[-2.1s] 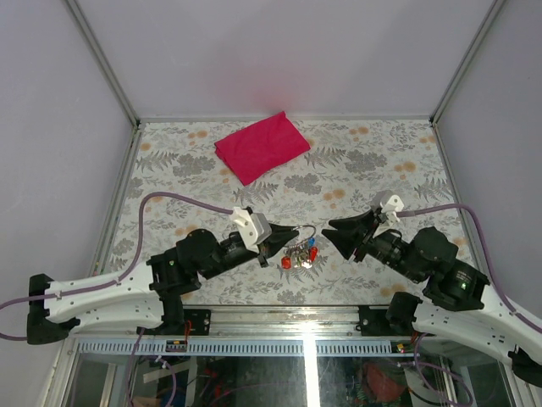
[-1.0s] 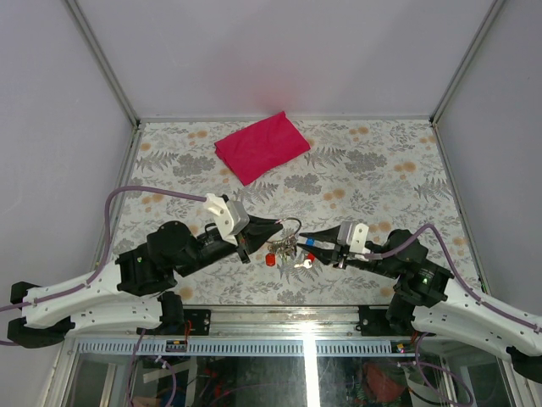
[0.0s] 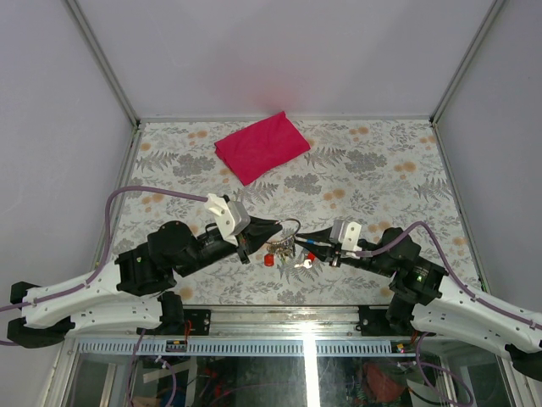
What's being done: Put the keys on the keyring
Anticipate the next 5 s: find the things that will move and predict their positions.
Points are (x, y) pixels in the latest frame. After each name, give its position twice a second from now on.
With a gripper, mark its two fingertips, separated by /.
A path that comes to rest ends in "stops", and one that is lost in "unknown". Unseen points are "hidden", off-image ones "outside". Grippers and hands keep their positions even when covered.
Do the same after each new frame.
robot's left gripper: (282, 224)/(282, 225) (281, 223)/(282, 224) (281, 223)/(282, 224) (281, 223)/(282, 224) (281, 223)/(282, 224) (281, 223)/(282, 224) (282, 222)/(283, 223) (282, 222)/(283, 223) (282, 222)/(283, 223) (281, 221)/(282, 222) (275, 213)/(281, 222)
robot's right gripper: (294, 239)/(296, 235) (295, 238)/(297, 233) (294, 238)/(296, 232) (295, 240)/(298, 232) (292, 240)/(294, 234) (294, 237)/(295, 233) (293, 235)/(295, 230) (291, 234)/(294, 226) (290, 231)/(291, 227) (295, 230)/(295, 230) (307, 231)/(307, 231)

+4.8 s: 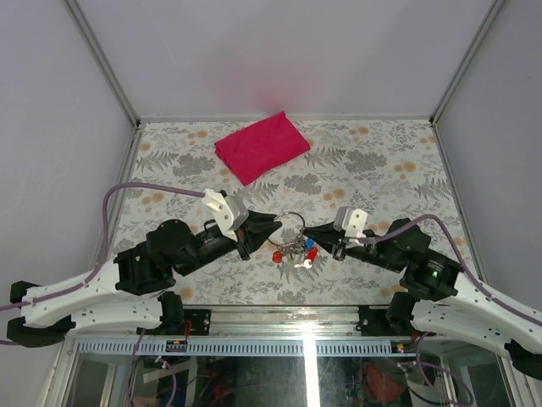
large metal keyring with keys: (289, 240) (294, 246) (300, 253) (300, 259) (305, 254) (301, 258) (298, 260) (296, 259) (294, 254) (293, 247) (289, 244)
robot's left gripper: (279, 217)/(282, 222) (275, 213)/(286, 228) (281, 227)/(292, 244) (291, 228)/(302, 248) (295, 232)/(306, 252) (292, 223)/(305, 242) (296, 220)/(309, 238) (302, 226)/(309, 237) (308, 235)/(308, 236) (298, 225)/(299, 226) (294, 217)/(295, 218)
robot's right gripper: (301, 229)/(301, 229) (312, 234)/(312, 234) (311, 242)/(311, 242) (312, 244)/(312, 244) (309, 241)/(309, 241) (305, 245)/(305, 245) (305, 248)/(305, 248) (304, 249)/(304, 249) (302, 247)/(304, 246) (303, 237)/(311, 227) (310, 228)/(318, 217)

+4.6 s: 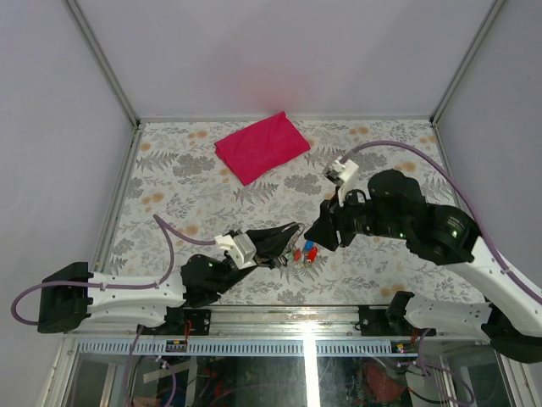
large metal keyring with keys: (292, 246) (288, 244) (284, 242) (281, 241) (281, 241) (280, 241) (279, 241) (278, 244) (276, 244) (275, 244) (278, 248)
robot's left gripper: (297, 223)/(298, 224) (294, 216)/(295, 217) (292, 215)/(293, 216) (293, 216)/(293, 217) (292, 216)/(293, 217) (292, 216)/(293, 217) (290, 216)/(290, 217) (286, 215)/(287, 217) (283, 213)/(286, 216) (281, 214)/(286, 221) (272, 211)/(285, 225)
robot's right gripper: (305, 234)/(313, 224) (311, 231)/(318, 219) (300, 231)/(304, 223) (293, 238)/(295, 229) (290, 241)/(292, 231) (290, 236)/(290, 236) (294, 232)/(294, 232) (299, 237)/(299, 237) (296, 245)/(296, 245) (291, 249)/(291, 249) (290, 250)/(290, 250)

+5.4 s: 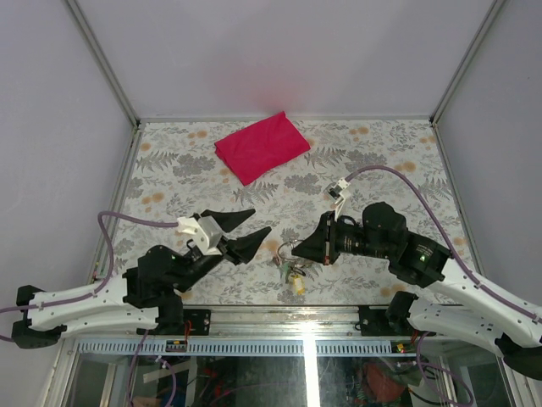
large metal keyring with keys: (290, 265) (284, 252) (287, 250) (287, 252) (286, 253) (286, 255) (286, 255) (285, 255) (283, 247) stops
robot's left gripper: (259, 213)/(272, 228) (271, 229)/(282, 249) (278, 227)/(289, 248) (285, 229)/(293, 245) (290, 236)/(296, 247) (289, 235)/(295, 246) (290, 237)/(291, 239) (290, 239)/(291, 241) (288, 230)/(290, 233) (289, 229)/(291, 232) (292, 233)/(294, 235)
robot's right gripper: (293, 250)/(293, 250) (292, 248)/(292, 248) (288, 247)/(288, 247) (286, 249)/(286, 249) (286, 250)/(286, 250) (286, 251)/(286, 251) (287, 252)/(287, 252) (287, 249)/(289, 248) (311, 231)/(315, 225) (316, 209)/(322, 200) (298, 223)/(304, 214)

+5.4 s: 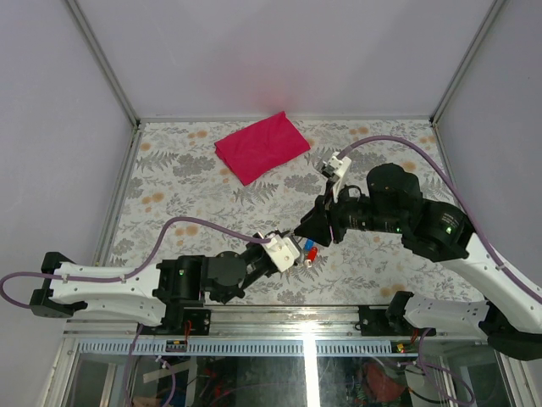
large metal keyring with keys: (285, 245) (285, 246) (287, 248) (289, 251) (290, 252) (290, 252) (289, 252) (287, 248) (277, 242) (263, 238) (261, 238)
robot's left gripper: (291, 233)/(293, 235) (291, 232)/(293, 235) (291, 232)/(293, 235) (282, 226)/(291, 239) (291, 230)/(296, 238) (296, 234)/(298, 238) (298, 235)/(299, 238) (297, 233)/(298, 235) (288, 231)/(289, 234) (272, 221)/(273, 224) (268, 222)/(270, 225)
robot's right gripper: (295, 230)/(301, 220) (292, 235)/(297, 226) (294, 232)/(294, 232) (298, 232)/(298, 232) (298, 234)/(298, 234) (297, 234)/(297, 234) (298, 233)/(298, 233) (315, 228)/(321, 219) (323, 236)/(337, 231) (310, 258)/(323, 257) (306, 250)/(315, 250)

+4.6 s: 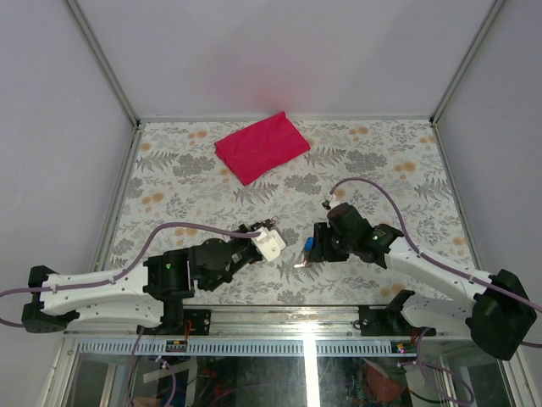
large metal keyring with keys: (262, 237) (261, 238) (260, 238) (259, 238) (259, 238) (258, 238) (258, 238) (258, 243) (270, 251) (281, 243) (280, 228)
key with blue tag: (306, 248) (306, 248) (306, 249) (305, 250) (305, 251) (305, 247) (306, 243) (309, 241) (313, 230) (314, 215) (312, 220)
robot's left gripper: (271, 221)/(272, 224) (268, 222)/(269, 224) (266, 222)/(268, 225) (265, 223)/(267, 226) (264, 224)/(266, 226) (264, 223)/(266, 225) (263, 222)/(265, 225) (265, 228)/(266, 231) (278, 237)/(279, 240) (285, 227)/(286, 229) (281, 208)/(282, 210)
robot's right gripper: (309, 258)/(321, 257) (306, 249)/(315, 248) (303, 240)/(311, 237) (304, 245)/(310, 243) (303, 245)/(308, 244) (305, 245)/(305, 245) (307, 231)/(307, 231) (314, 231)/(314, 231) (316, 217)/(316, 217) (318, 203)/(318, 203) (314, 210)/(314, 210)

